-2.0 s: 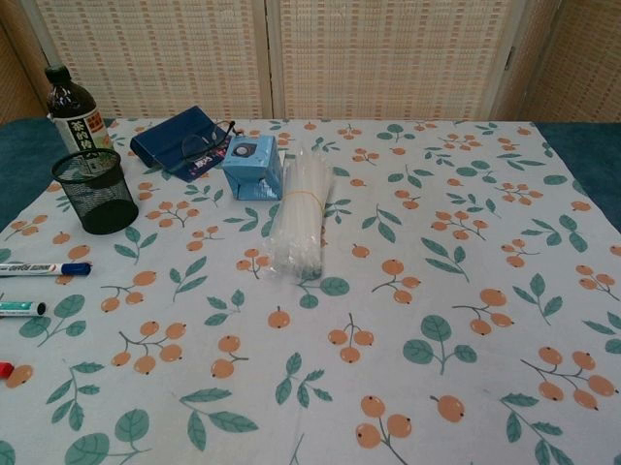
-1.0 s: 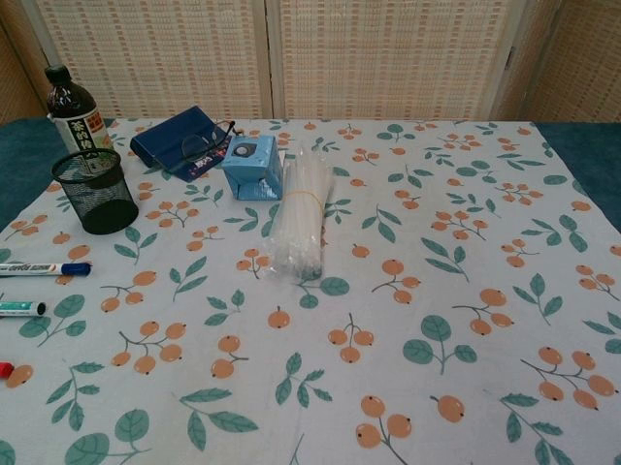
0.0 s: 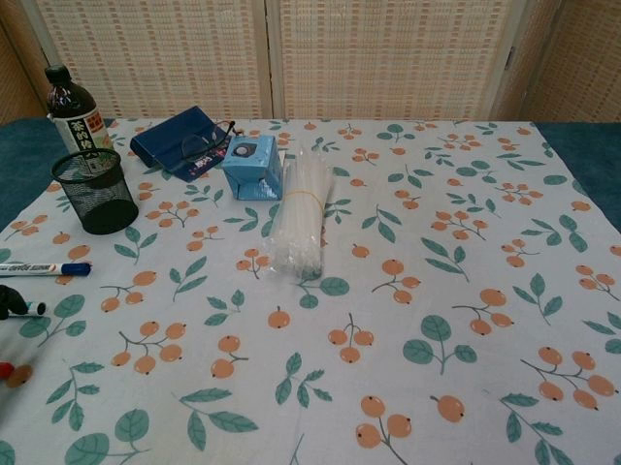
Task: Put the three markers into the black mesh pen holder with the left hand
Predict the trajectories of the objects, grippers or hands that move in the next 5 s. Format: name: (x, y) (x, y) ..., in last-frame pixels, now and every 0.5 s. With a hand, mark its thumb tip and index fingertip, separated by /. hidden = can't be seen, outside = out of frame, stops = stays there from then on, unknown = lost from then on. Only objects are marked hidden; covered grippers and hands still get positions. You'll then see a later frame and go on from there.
red-capped marker: (4, 370) (4, 370) (4, 370) (4, 370) (4, 370) hidden (8, 199) (84, 130) (96, 104) (88, 116) (101, 180)
left robot hand: (0, 370)/(24, 312) (0, 383)/(3, 332) (0, 384)/(9, 333) outside outside outside (4, 197)/(25, 190) (79, 124)/(98, 128) (92, 97)/(107, 104) (83, 108)/(99, 111) (83, 112)/(116, 98)

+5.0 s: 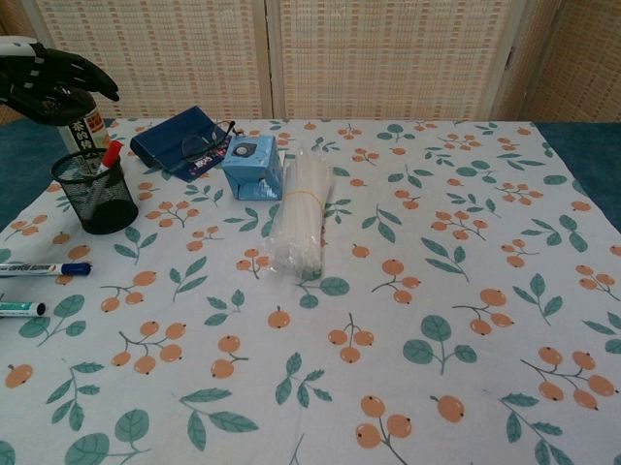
green-labelled marker with black cap: (16, 309) (16, 309) (16, 309) (15, 309) (15, 311) (12, 311) (9, 262) (16, 125) (56, 97) (76, 120) (93, 152)
left robot hand: (83, 112)/(116, 98) (33, 182)/(55, 156) (0, 297)/(13, 249) (0, 324)/(26, 274) (0, 324)/(27, 289) (4, 321)/(17, 295) (0, 273)/(10, 250) (10, 134)/(19, 111) (53, 86)/(68, 80) (72, 111)/(88, 107) (88, 134)/(106, 124)

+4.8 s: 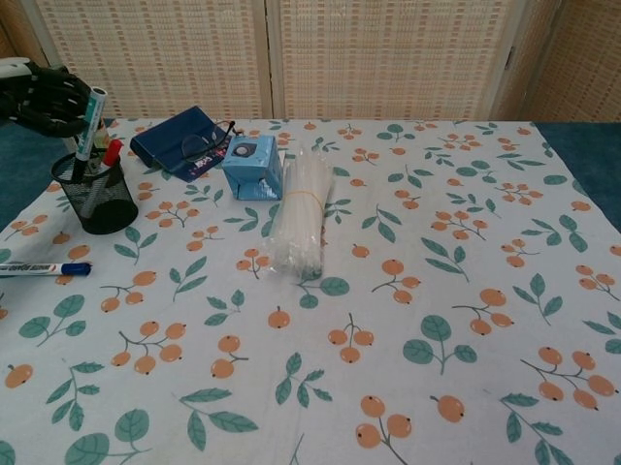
green-labelled marker with black cap: (87, 136) (101, 177) stops
blue-capped marker: (41, 269) (41, 269) (41, 269) (41, 269) (41, 269) (42, 270) (41, 271) (34, 226) (50, 123) (74, 111) (98, 126)
left robot hand: (84, 126)/(98, 120) (94, 145)/(118, 130) (67, 222)/(92, 200) (49, 280)/(72, 253) (57, 272)/(71, 246) (53, 276)/(68, 256) (48, 277)/(65, 262) (40, 231)/(55, 213) (46, 117)/(65, 114) (68, 102)/(88, 104) (95, 115)/(112, 119)

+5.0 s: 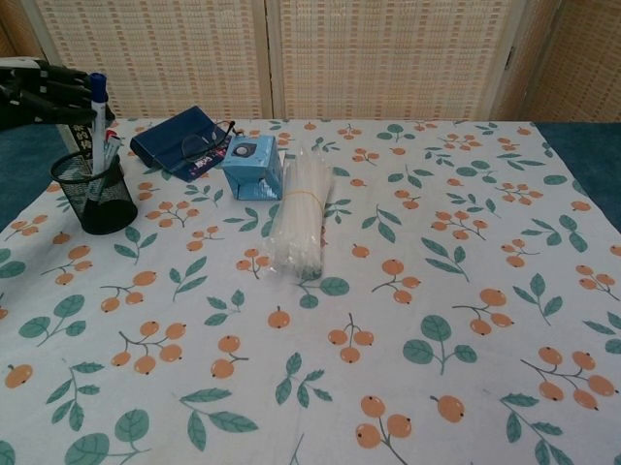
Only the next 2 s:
blue-capped marker: (98, 126) (104, 162) (106, 173) stops
left robot hand: (95, 115)/(112, 119) (89, 127)/(116, 115) (62, 143)/(102, 95) outside outside

